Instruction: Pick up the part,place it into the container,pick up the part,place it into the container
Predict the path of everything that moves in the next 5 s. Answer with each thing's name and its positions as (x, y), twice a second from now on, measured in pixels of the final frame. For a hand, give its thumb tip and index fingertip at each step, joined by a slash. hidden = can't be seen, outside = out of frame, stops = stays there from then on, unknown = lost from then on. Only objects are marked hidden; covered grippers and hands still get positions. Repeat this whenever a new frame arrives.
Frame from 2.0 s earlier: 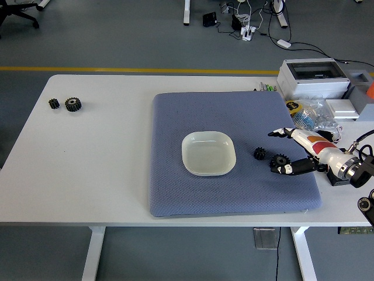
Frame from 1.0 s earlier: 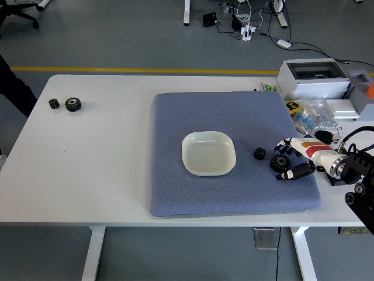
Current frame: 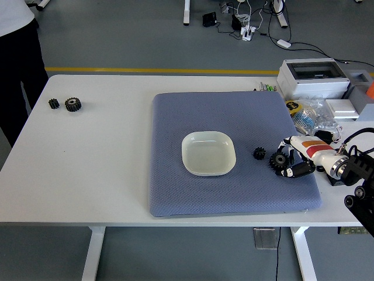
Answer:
large black gear: (279, 160) (270, 146) (222, 135) (210, 147) (213, 154) stops
white and black robot hand: (276, 173)/(279, 150) (266, 159)/(268, 136) (221, 148)/(220, 124) (211, 159)/(208, 136) (219, 151)/(208, 115) (246, 151)/(240, 119) (251, 165)/(248, 138) (254, 164)/(259, 148) (252, 159)/(262, 149) (252, 158)/(267, 150) (245, 148)/(260, 142)

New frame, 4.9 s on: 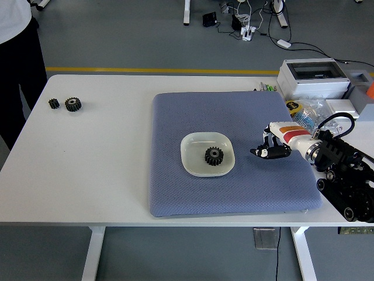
small black gear: (262, 150) (233, 138) (198, 137) (206, 137) (212, 143) (217, 148) stops
white and black robot hand: (251, 150)/(266, 144) (220, 140)/(236, 132) (185, 139)/(200, 131) (194, 139)/(210, 131) (200, 145)/(215, 138) (206, 151)/(216, 141) (205, 140)/(213, 129) (235, 94)/(247, 83) (318, 76)/(322, 73) (359, 142)/(361, 132) (361, 156)/(363, 148)

